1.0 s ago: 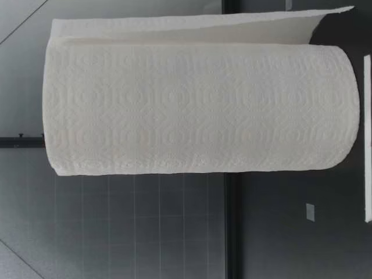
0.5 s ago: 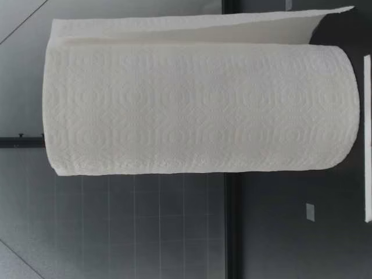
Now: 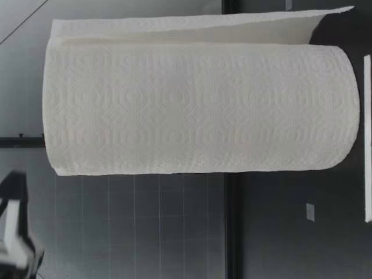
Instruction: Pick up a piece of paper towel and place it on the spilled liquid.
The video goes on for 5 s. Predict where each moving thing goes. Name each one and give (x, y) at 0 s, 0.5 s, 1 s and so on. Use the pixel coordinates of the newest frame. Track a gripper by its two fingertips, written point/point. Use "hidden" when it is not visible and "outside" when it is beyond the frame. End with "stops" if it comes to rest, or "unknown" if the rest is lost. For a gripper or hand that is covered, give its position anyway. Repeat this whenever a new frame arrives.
white paper towel sheet: (195, 30) (195, 30) (195, 30) (195, 30) (194, 29) (192, 28) (190, 28) (192, 27) (196, 23) (237, 17) (277, 9)
left gripper: (16, 171)/(24, 173) (41, 127)/(46, 130) (50, 123)/(56, 126) (51, 120)/(57, 124) (51, 123)/(57, 126) (51, 126)/(57, 129) (52, 127)/(58, 130) (53, 128)/(59, 131) (53, 129)/(59, 133) (53, 129)/(60, 137) (52, 129)/(60, 141)
right gripper: outside outside outside (214, 30)/(222, 15) (222, 34)/(226, 6) (198, 33)/(206, 7) (177, 26)/(183, 11) (171, 17)/(175, 10) (176, 9)/(179, 5) outside outside

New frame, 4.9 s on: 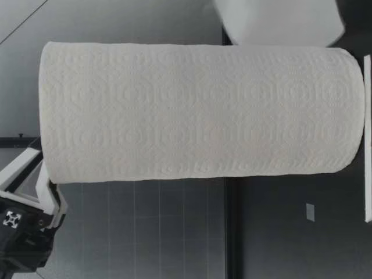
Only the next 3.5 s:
white paper towel sheet: (270, 12) (284, 0) (235, 1) (241, 6) (240, 19) (243, 23) (241, 24) (254, 24)
left gripper: (52, 129)/(60, 141) (52, 132)/(60, 143) (46, 142)/(55, 150) (26, 141)/(36, 143) outside outside outside outside
right gripper: outside outside outside outside outside (239, 7)/(242, 3) (237, 16)/(239, 12) (234, 17)/(231, 7)

